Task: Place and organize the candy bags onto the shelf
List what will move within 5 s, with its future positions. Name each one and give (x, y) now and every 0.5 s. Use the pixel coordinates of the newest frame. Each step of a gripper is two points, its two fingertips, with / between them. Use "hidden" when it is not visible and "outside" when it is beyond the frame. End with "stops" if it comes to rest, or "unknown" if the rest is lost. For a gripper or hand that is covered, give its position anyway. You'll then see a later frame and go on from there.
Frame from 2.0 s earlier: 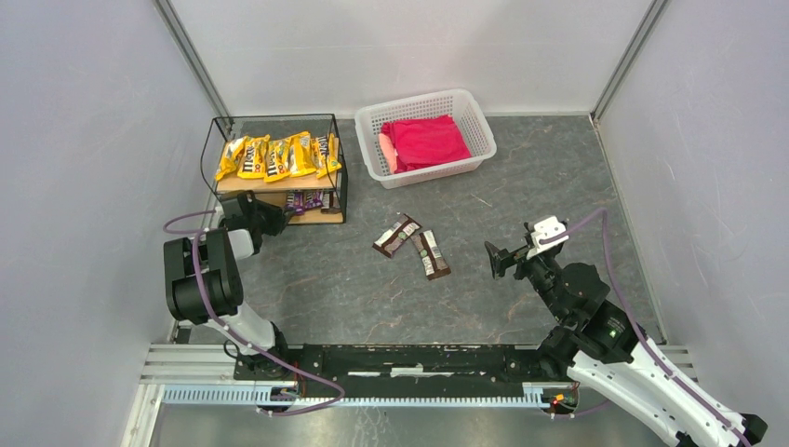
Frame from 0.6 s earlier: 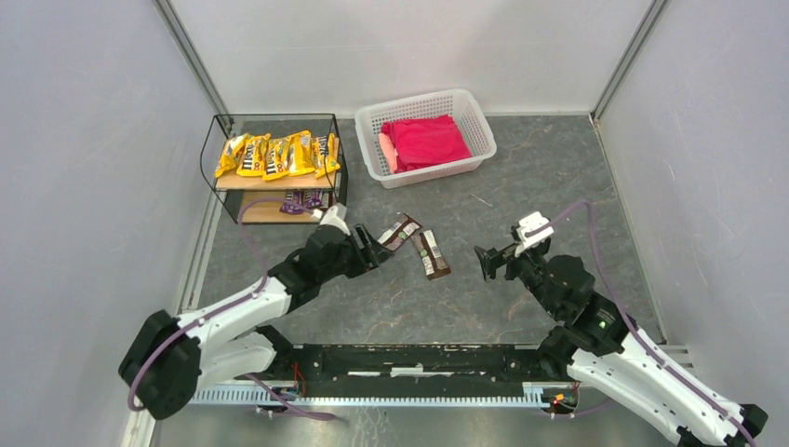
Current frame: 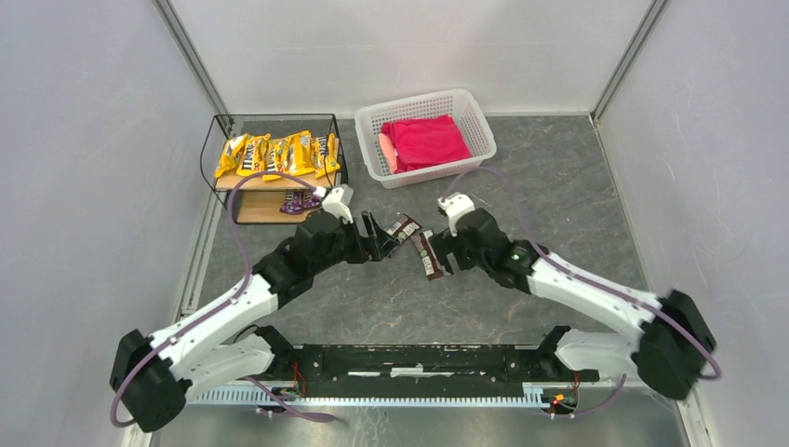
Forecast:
purple and brown candy bag: (430, 254) (430, 254) (430, 254) (430, 254) (430, 254) (419, 251) (385, 267) (383, 278) (391, 283) (393, 285) (397, 288)
robot's left gripper: (374, 242)/(398, 241) (352, 252)/(376, 256) (343, 254)/(369, 260) (345, 252)/(371, 257) (346, 238)/(374, 240) (341, 219)/(371, 220) (338, 209)/(362, 245) (369, 252)/(368, 300) (371, 261)/(370, 294) (375, 262)/(374, 284) (374, 276)/(373, 276)
robot's right gripper: (441, 258)/(471, 239) (407, 263)/(434, 245) (417, 261)/(444, 246) (420, 260)/(442, 251) (427, 262)/(441, 255) (422, 254)/(433, 247) (383, 271)/(387, 263) (396, 286)/(393, 278) (401, 290)/(397, 283) stops

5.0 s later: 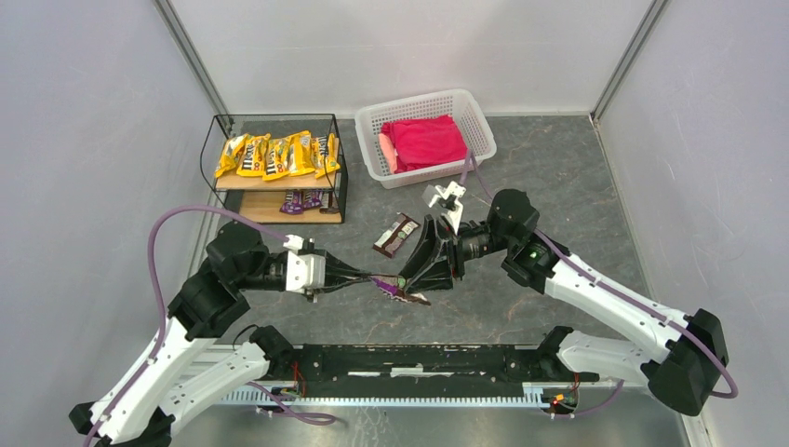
purple and brown candy bag: (397, 288) (407, 267) (384, 250) (310, 244) (264, 232) (260, 219) (259, 213) (261, 204) (267, 202) (273, 201) (275, 200)
robot's left gripper: (374, 276)/(374, 276) (389, 270)/(389, 270) (377, 252)/(377, 252) (302, 236)/(302, 236) (259, 228)/(259, 228) (257, 211)/(257, 211) (257, 208)/(257, 208) (260, 206)/(260, 206) (270, 206)/(270, 206) (272, 207)/(273, 199) (264, 210)/(265, 203)
robot's right gripper: (405, 288)/(399, 275) (438, 236)/(463, 214) (455, 234)/(484, 213) (458, 242)/(486, 221) (452, 249)/(480, 226) stops

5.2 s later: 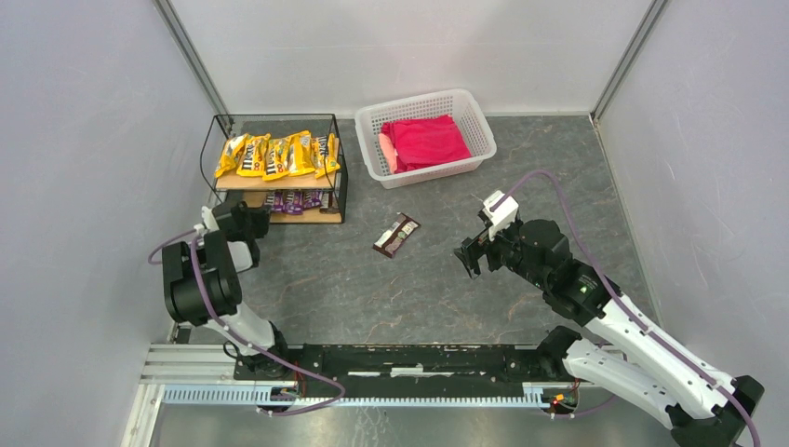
purple and brown candy bag: (396, 235) (396, 235) (396, 235) (396, 235) (396, 235) (396, 235) (395, 238) (395, 243) (406, 252) (415, 258) (418, 258)
robot's left gripper: (269, 208)/(269, 206) (271, 209)/(272, 200) (265, 233)/(270, 204) (280, 255)/(288, 227) (304, 245)/(320, 226) (312, 243)/(329, 228) (315, 231)/(331, 226) (349, 222)/(365, 235) (385, 244)/(401, 276) (399, 254)/(404, 285) (400, 248)/(404, 264)
robot's right gripper: (455, 250)/(485, 225) (453, 252)/(481, 228) (440, 260)/(466, 237) (409, 257)/(435, 243) (383, 254)/(405, 256) (384, 252)/(400, 256) (390, 253)/(393, 254) (394, 251)/(394, 251) (410, 254)/(410, 254) stops

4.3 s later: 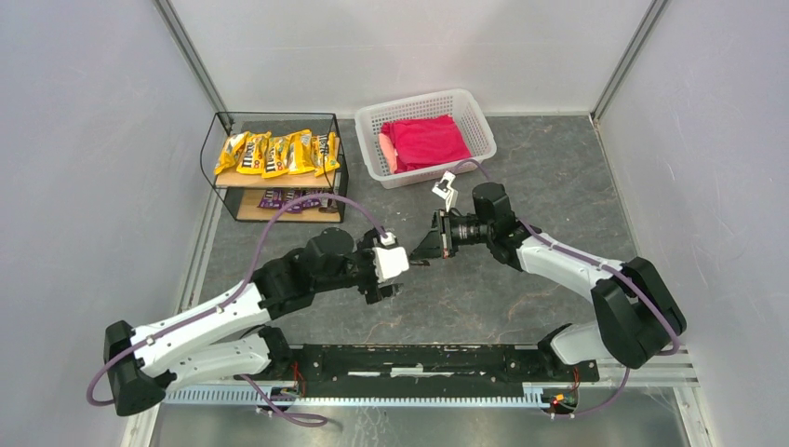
purple and brown candy bag: (414, 258) (417, 258) (419, 258) hidden (334, 226) (310, 233) (270, 231) (254, 220) (257, 209) (249, 206) (250, 201)
robot's left gripper: (394, 249)/(403, 283) (399, 249)/(403, 270) (403, 255)/(404, 259) (402, 258)/(402, 258) (360, 233)/(360, 233) (301, 234)/(301, 234) (258, 234)/(258, 234) (246, 218)/(246, 218) (246, 214)/(246, 214) (237, 206)/(237, 206) (244, 196)/(244, 196)
robot's right gripper: (410, 256)/(410, 256) (410, 257)/(410, 257) (411, 258)/(411, 258) (418, 256)/(423, 255) (444, 234)/(458, 228) (444, 241)/(459, 233) (420, 258)/(439, 238) (425, 258)/(445, 236) stops

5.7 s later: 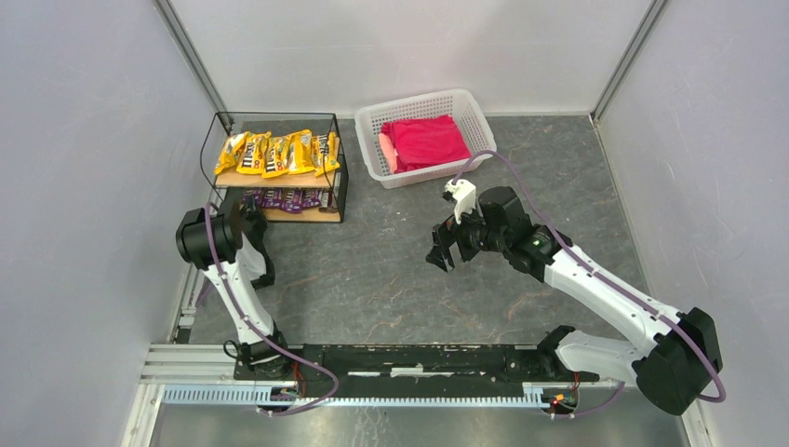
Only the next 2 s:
robot's left gripper: (251, 195)/(251, 195) (255, 203)/(246, 192) (251, 227)/(241, 203) (236, 194)/(245, 168) (283, 120)/(316, 144)
robot's right gripper: (427, 257)/(450, 236) (428, 256)/(451, 235) (435, 252)/(460, 231) (458, 237)/(490, 216) (497, 186)/(540, 166)

